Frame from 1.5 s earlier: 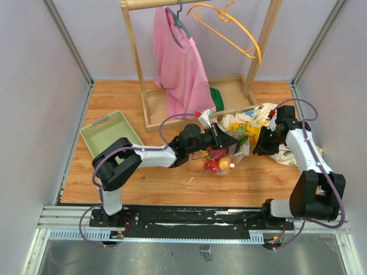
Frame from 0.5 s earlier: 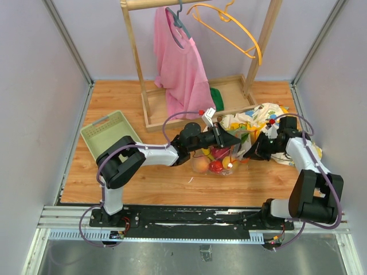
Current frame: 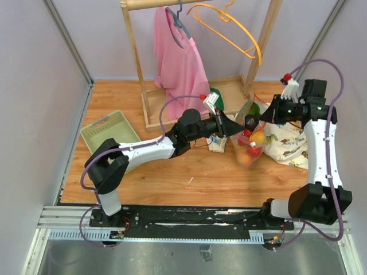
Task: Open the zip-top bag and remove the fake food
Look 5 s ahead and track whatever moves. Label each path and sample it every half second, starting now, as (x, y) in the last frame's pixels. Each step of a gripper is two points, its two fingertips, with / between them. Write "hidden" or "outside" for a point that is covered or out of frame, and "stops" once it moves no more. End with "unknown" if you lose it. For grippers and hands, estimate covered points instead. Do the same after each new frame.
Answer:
clear zip-top bag with orange zipper: (251, 133) (240, 139) (230, 146) (225, 150) (225, 153) (226, 153) (226, 154) (226, 154) (227, 155) stops
dark purple fake fruit: (251, 122) (235, 131) (218, 139) (210, 147) (210, 152) hidden hidden hidden hidden hidden hidden
yellow fake fruit: (259, 138) (242, 146) (226, 154) (219, 160) (220, 164) (220, 164) stops
robot's left gripper: (244, 128)/(244, 128) (231, 147)/(231, 147) (204, 153)/(204, 153) (187, 159)/(191, 156) (182, 150)/(187, 149) (213, 149)/(220, 149) (204, 155)/(216, 156) (200, 151)/(214, 151) stops
robot's right gripper: (260, 118)/(261, 118) (241, 134)/(242, 133) (226, 139)/(226, 139) (221, 141)/(222, 141) (219, 143)/(219, 143) (218, 145)/(218, 145) (218, 145)/(218, 145) (218, 145)/(218, 145) (215, 147)/(216, 146) stops

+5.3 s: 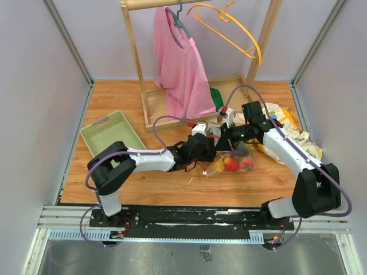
dark purple fake fruit: hidden hidden (205, 160) (195, 153) (183, 144) (163, 137) (144, 134) (127, 132) (120, 132) (121, 136) (113, 146)
robot's left gripper: (203, 151)/(214, 152) (202, 157)/(213, 158) (200, 161)/(210, 162) (196, 157)/(205, 158) (182, 144)/(192, 145) (156, 138)/(167, 137) (136, 134)/(148, 131) (120, 135)/(131, 129) (114, 136)/(123, 129) (112, 138)/(123, 129) (108, 134)/(122, 121)

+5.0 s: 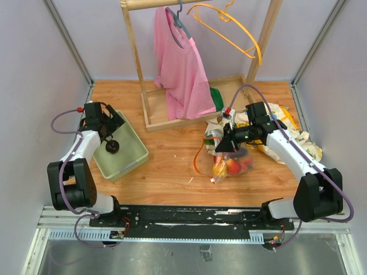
dark purple fake fruit: (112, 147) (107, 152) (105, 154) stops
robot's left gripper: (108, 133)/(122, 121) (120, 128)/(130, 116) (155, 107)/(165, 91) (182, 70)/(190, 45) (195, 61)/(202, 36) (201, 64)/(211, 45) (191, 118)/(198, 115) (204, 157)/(208, 158) (211, 168)/(214, 169) (211, 164)/(214, 165) (212, 165)/(215, 166)
robot's right gripper: (216, 150)/(216, 150) (216, 150)/(216, 150) (216, 151)/(216, 150) (219, 150)/(219, 149) (223, 150)/(223, 149) stops

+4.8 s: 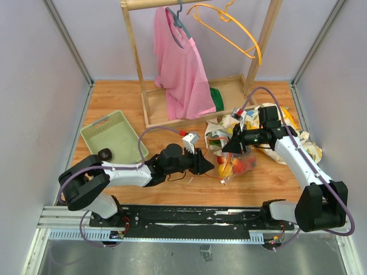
yellow fake fruit: (225, 170) (225, 170) (224, 171) (224, 172) (222, 173) (222, 173) (221, 172) (220, 171) (218, 171) (216, 171) (214, 170)
robot's left gripper: (211, 164)/(214, 166) (212, 165)/(215, 166) (211, 165)/(215, 167) (213, 171)/(218, 173) (215, 170)/(221, 173) (215, 171)/(220, 173) (213, 171)/(219, 173) (211, 172)/(218, 173) (210, 172)/(218, 173) (210, 171)/(219, 172) (209, 169)/(219, 170)
robot's right gripper: (222, 150)/(223, 149) (222, 149)/(223, 149) (223, 151)/(223, 150) (223, 157)/(225, 149) (234, 181)/(231, 174) (232, 177)/(229, 172) (230, 177)/(228, 172) (228, 178)/(226, 172) (227, 171)/(225, 165) (224, 172)/(222, 166) (223, 173)/(222, 170)

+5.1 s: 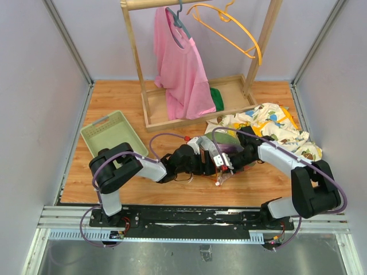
robot's left gripper: (209, 169)/(219, 169) (211, 166)/(219, 166) (211, 165)/(219, 166) (212, 164)/(220, 165) (211, 164)/(220, 165) (208, 166)/(216, 167) (202, 167)/(211, 168) (196, 167)/(205, 168) (187, 164)/(198, 166) (174, 155)/(185, 156) (152, 147)/(164, 147)
robot's right gripper: (223, 173)/(222, 171) (222, 172)/(222, 170) (221, 165)/(221, 163) stops

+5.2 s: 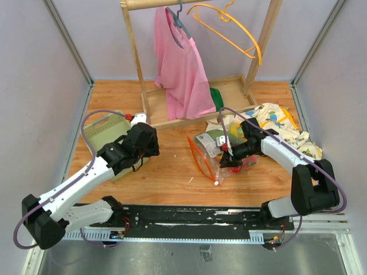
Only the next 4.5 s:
yellow fake fruit: hidden hidden (132, 152) (129, 154) (124, 159) (123, 161) (124, 161) (125, 160) hidden hidden
robot's left gripper: (145, 147)/(157, 146) (132, 146)/(144, 144) (124, 151)/(136, 147) (120, 154)/(130, 148) (116, 159)/(133, 147) (133, 146)/(147, 136) (163, 145)/(168, 143) (190, 166)/(193, 166) (204, 167)/(206, 167) (208, 168)/(212, 168)
robot's right gripper: (220, 167)/(220, 164) (220, 167)/(220, 164) (220, 166)/(220, 163) (220, 167)/(220, 163) (221, 167)/(220, 161) (221, 169)/(220, 162) (232, 161)/(231, 153) (241, 169)/(236, 157) (243, 171)/(238, 160) (238, 172)/(237, 171)

